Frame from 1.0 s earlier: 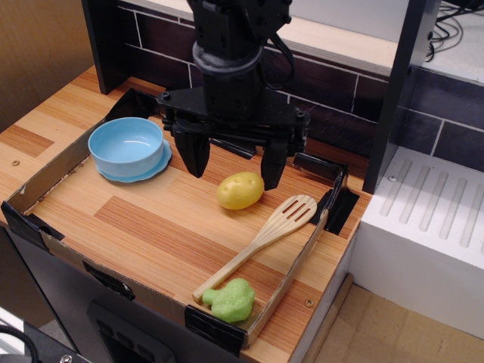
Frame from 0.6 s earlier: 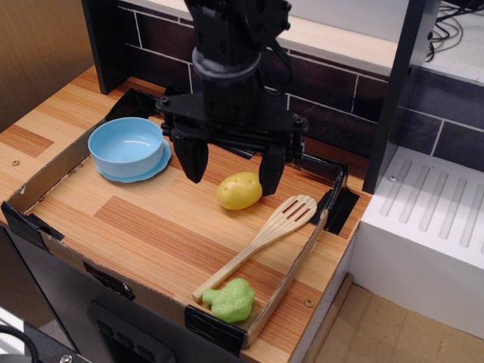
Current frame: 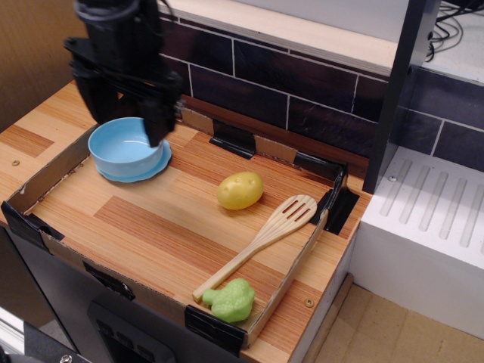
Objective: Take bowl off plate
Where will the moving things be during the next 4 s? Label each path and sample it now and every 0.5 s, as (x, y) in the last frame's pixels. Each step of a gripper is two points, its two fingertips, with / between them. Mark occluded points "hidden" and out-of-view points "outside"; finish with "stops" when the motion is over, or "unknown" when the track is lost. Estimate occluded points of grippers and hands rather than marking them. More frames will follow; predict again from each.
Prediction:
light blue bowl: (126, 147) (126, 147) (126, 147) (122, 144) (116, 138) (123, 163) (134, 219) (150, 230) (153, 232)
black robot gripper: (102, 125)/(155, 146) (101, 132)/(144, 160) (114, 147)/(153, 178) (128, 154)/(143, 166) (125, 136)/(135, 142) (133, 161)/(143, 167) (146, 219)/(157, 225) (155, 226)/(176, 238) (141, 173)/(195, 197)

